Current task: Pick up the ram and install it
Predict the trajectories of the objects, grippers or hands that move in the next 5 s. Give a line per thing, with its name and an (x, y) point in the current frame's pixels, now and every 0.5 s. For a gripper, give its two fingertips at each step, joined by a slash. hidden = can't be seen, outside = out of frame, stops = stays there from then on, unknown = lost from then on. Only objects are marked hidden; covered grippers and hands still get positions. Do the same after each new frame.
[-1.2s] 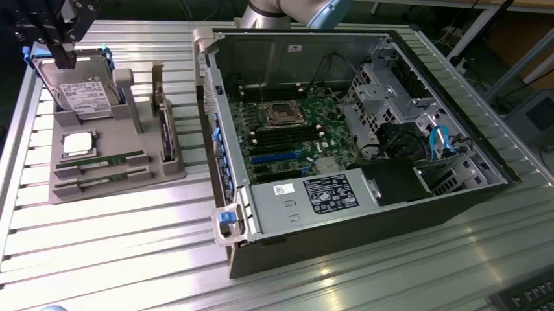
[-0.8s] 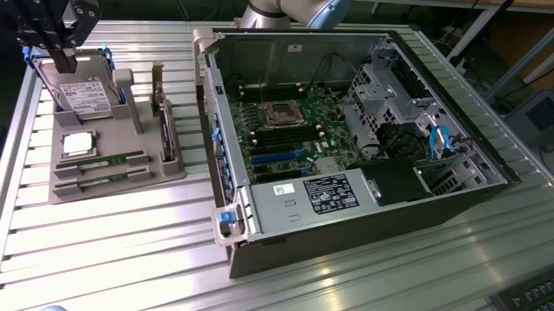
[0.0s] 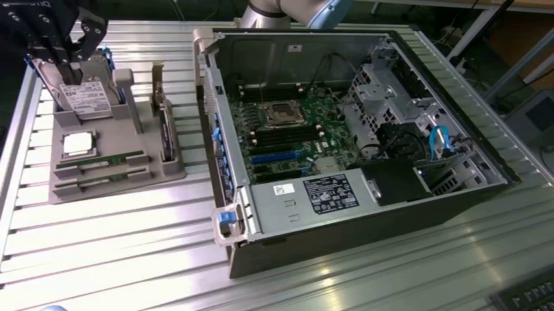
black two-finger gripper: (69, 85)/(77, 84) (73, 91)/(81, 90) (76, 98)/(84, 97) (80, 105)/(87, 104) (83, 111)/(91, 111) (83, 111)/(91, 111) (82, 111)/(92, 111) (82, 111)/(92, 111) (77, 111)/(97, 111) stops

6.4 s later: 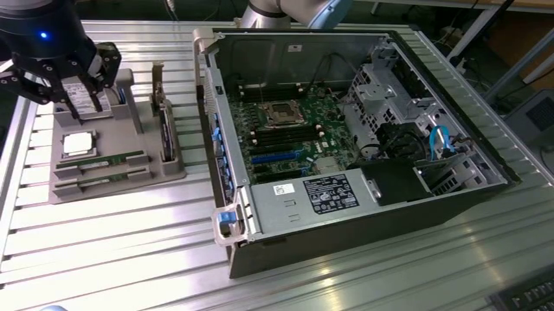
black two-finger gripper: (76, 117)/(100, 111) (77, 119)/(100, 110) (78, 120)/(99, 109) (78, 120)/(98, 109) (79, 121)/(98, 109) (80, 122)/(97, 108) (82, 123)/(96, 108) (83, 124)/(95, 109) (84, 125)/(93, 109) (85, 126)/(92, 111) (86, 129)/(92, 113)

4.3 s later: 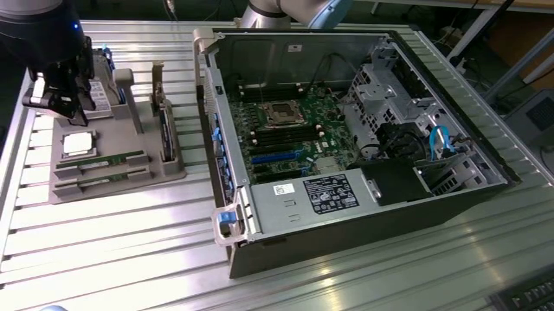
black two-finger gripper: (85, 125)/(93, 110) (86, 128)/(92, 112) (87, 130)/(91, 114) (88, 133)/(91, 117) (89, 136)/(90, 119) (90, 138)/(90, 121) (90, 140)/(89, 124) (91, 142)/(89, 126) (92, 149)/(89, 132) (93, 152)/(90, 136) (93, 154)/(90, 138)

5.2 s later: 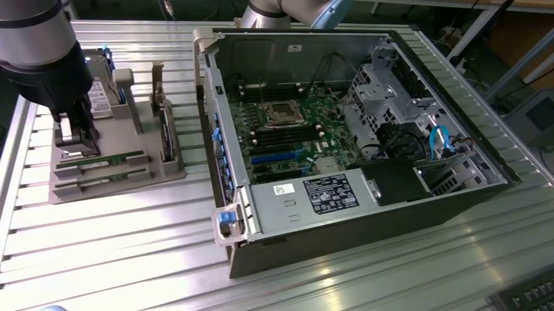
black two-finger gripper: (93, 155)/(90, 138) (94, 160)/(92, 144) (96, 167)/(94, 150) (99, 174)/(96, 157) (100, 177)/(97, 161) (101, 180)/(98, 165) (103, 184)/(100, 168) (103, 184)/(101, 171) stops

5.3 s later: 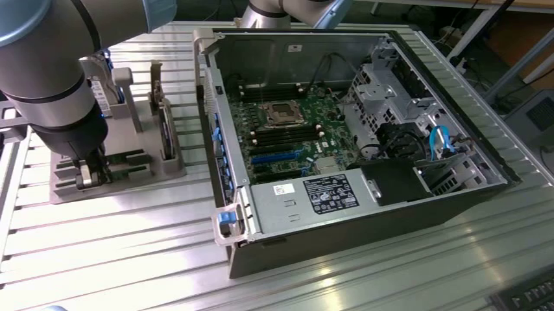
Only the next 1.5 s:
green RAM stick: (101, 177) (99, 173) (96, 169) (92, 163)
black two-finger gripper: (103, 179)/(102, 175) (101, 175)/(100, 170) (97, 169)/(96, 165) (94, 163)/(93, 159)

